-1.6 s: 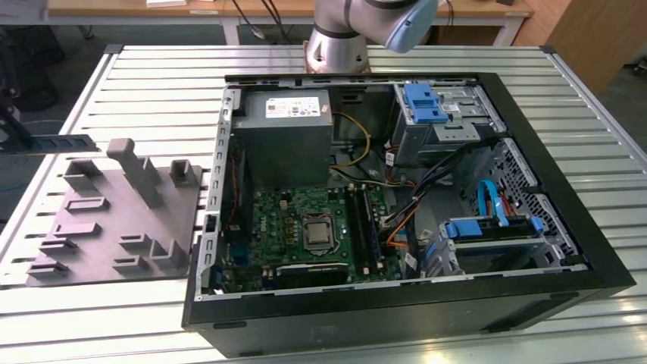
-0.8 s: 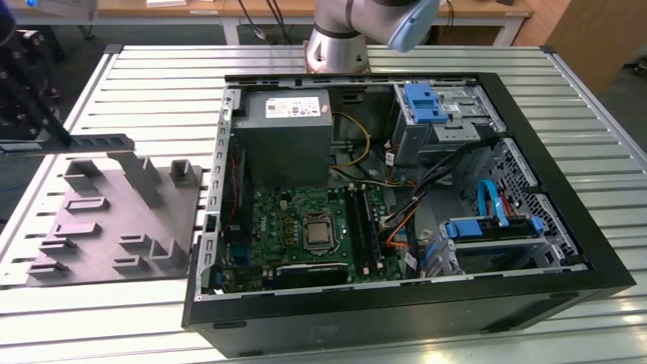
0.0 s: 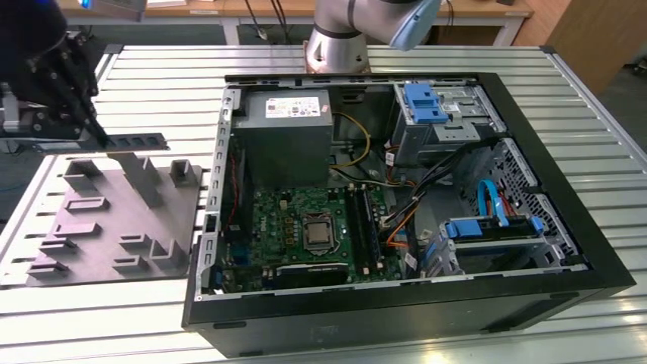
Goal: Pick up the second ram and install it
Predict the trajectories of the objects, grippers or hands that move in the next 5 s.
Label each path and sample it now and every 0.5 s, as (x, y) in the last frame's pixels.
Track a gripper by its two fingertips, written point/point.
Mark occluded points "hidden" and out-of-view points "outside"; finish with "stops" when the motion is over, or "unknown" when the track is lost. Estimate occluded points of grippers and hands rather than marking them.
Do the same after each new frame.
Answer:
blue RAM stick: (102, 144) (124, 143) (146, 143) (165, 142) (181, 141) (199, 139) (219, 138) (241, 136) (260, 138) (280, 139) (296, 142)
gripper: (103, 151)/(102, 154) (125, 150)/(124, 153) (145, 150)/(144, 152) (163, 149)/(162, 152) (180, 148)/(180, 151) (200, 147)/(199, 150) (220, 145)/(220, 147) (241, 143)/(241, 145) (261, 144)/(261, 147) (281, 145)/(281, 148) (300, 146)/(300, 148)

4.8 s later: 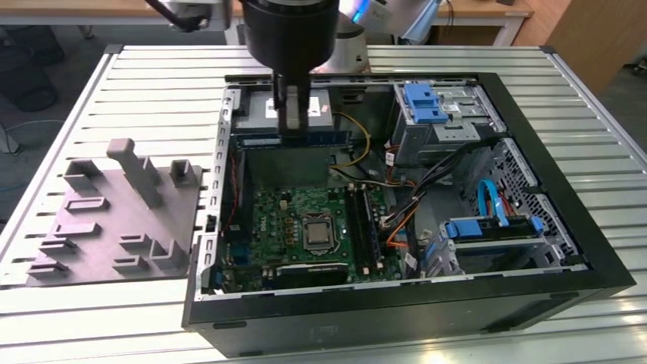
blue RAM stick: (292, 140) (301, 145) (309, 150) (317, 155) (326, 160) (332, 166) (337, 173) (342, 179) (347, 186) (347, 189) (347, 192)
gripper: (292, 146)/(292, 148) (311, 147)/(312, 149) (320, 151)/(320, 153) (320, 156)/(320, 159) (322, 164)/(322, 166) (329, 171)/(329, 173) (330, 181)/(331, 184) (337, 188)/(337, 191) (346, 191)/(347, 194) (350, 195)/(351, 197) (350, 198)/(350, 201)

